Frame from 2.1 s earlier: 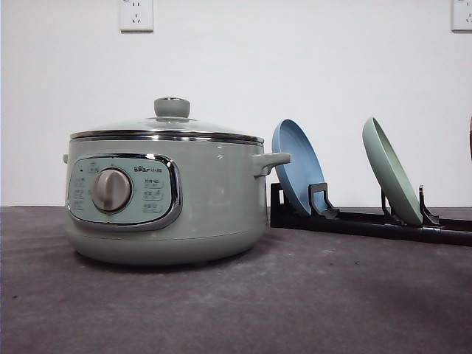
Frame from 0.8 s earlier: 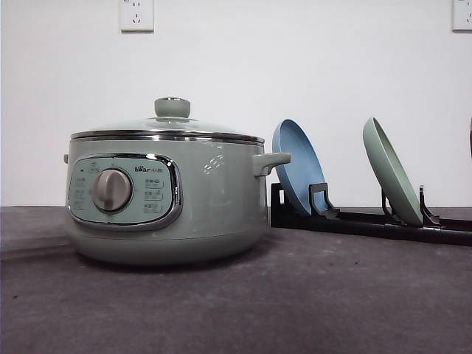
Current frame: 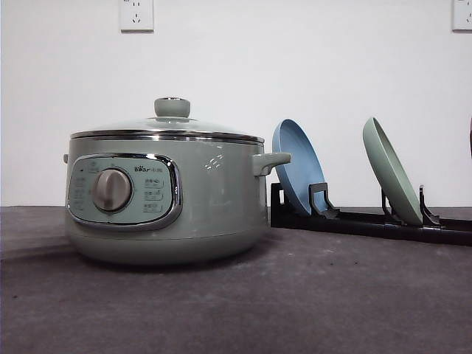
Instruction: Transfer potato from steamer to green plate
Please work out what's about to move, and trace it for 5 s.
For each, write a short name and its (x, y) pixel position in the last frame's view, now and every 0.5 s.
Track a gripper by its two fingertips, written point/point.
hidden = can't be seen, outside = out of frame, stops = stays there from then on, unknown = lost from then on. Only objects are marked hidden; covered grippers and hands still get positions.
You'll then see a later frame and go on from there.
green plate: (392, 171) (392, 171) (392, 171) (392, 171) (392, 171) (391, 158) (385, 121) (382, 90) (402, 123) (423, 157) (431, 197)
right gripper: outside outside outside outside outside (350, 104)/(387, 121) (355, 68)/(377, 76) (360, 40)/(369, 41) (382, 92)/(390, 89) (405, 143)/(412, 137) (407, 198)/(414, 190)

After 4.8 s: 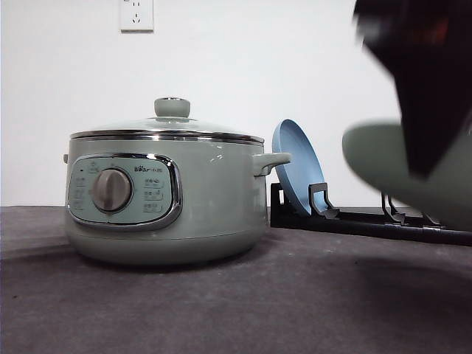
green plate: (437, 179) (421, 233) (412, 274) (410, 294) stops
glass steamer lid: (167, 125) (167, 125) (167, 125) (167, 125) (167, 125) (167, 125) (167, 125) (167, 125) (167, 125) (166, 113) (163, 93)
left gripper: outside outside outside outside outside (0, 55)/(36, 34) (49, 75)/(92, 57) (102, 95)/(152, 81) (155, 116)/(212, 105) (154, 100)/(201, 93) (149, 76)/(191, 72)
right gripper: (420, 177)/(426, 170) (383, 241)/(390, 230) (310, 249)/(354, 239) (253, 232)/(331, 224) outside outside outside outside outside outside outside

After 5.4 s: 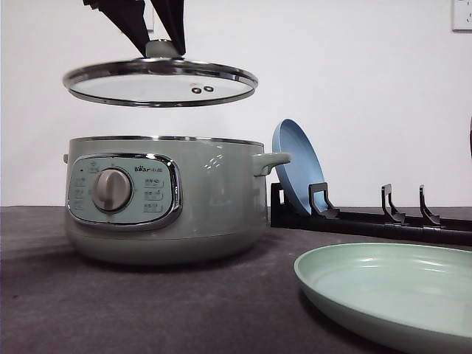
glass steamer lid: (161, 78) (94, 81) (22, 85) (6, 86) stops
orange-brown potato: hidden hidden hidden hidden hidden hidden hidden hidden hidden (271, 31) (404, 10)
left gripper: (146, 57)/(182, 55) (79, 59)/(116, 59) (7, 60)/(45, 63) (0, 62)/(26, 65) stops
right gripper: outside outside outside (402, 0)/(437, 16) (219, 19)/(271, 69) (146, 116)/(193, 130) (140, 184)/(184, 193) (155, 171)/(188, 177) (178, 118)/(206, 119) (254, 29)/(285, 28) (382, 1)/(416, 1)

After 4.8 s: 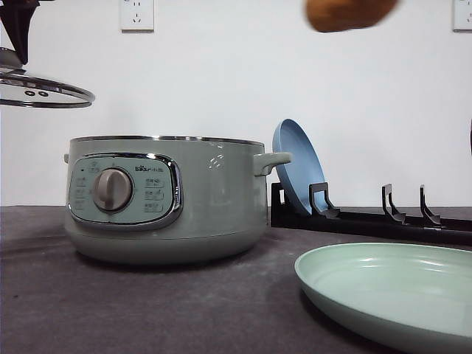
glass steamer lid: (4, 84) (4, 85) (3, 86) (3, 86) (3, 86) (5, 86) (8, 86) (25, 85) (80, 80) (137, 75) (154, 86)
orange-brown potato: (352, 5) (430, 106) (441, 230) (436, 268) (432, 273) stops
left gripper: (0, 62)/(25, 65) (0, 62)/(24, 65) (0, 62)/(24, 65) (0, 62)/(24, 65) (0, 62)/(24, 65) (0, 62)/(26, 65) (0, 62)/(29, 66) (14, 61)/(47, 64) (68, 56)/(104, 59) (125, 50)/(163, 52) (142, 61)/(180, 63)
right gripper: (336, 0)/(365, 0) (406, 101)/(446, 99) (414, 228)/(459, 224) (400, 236)/(450, 240) (383, 187)/(442, 207) outside outside outside outside outside outside

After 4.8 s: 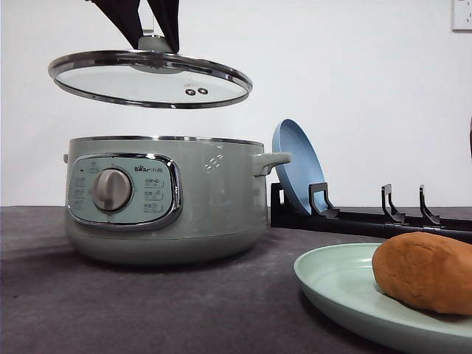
glass steamer lid: (150, 76) (160, 106) (165, 122) (169, 124) stops
left gripper: (138, 50)/(176, 52) (150, 82)/(187, 84) (156, 108)/(190, 108) (158, 111)/(193, 111) (157, 113)/(192, 113) (158, 115)/(194, 113) (150, 108)/(203, 97) outside outside outside outside

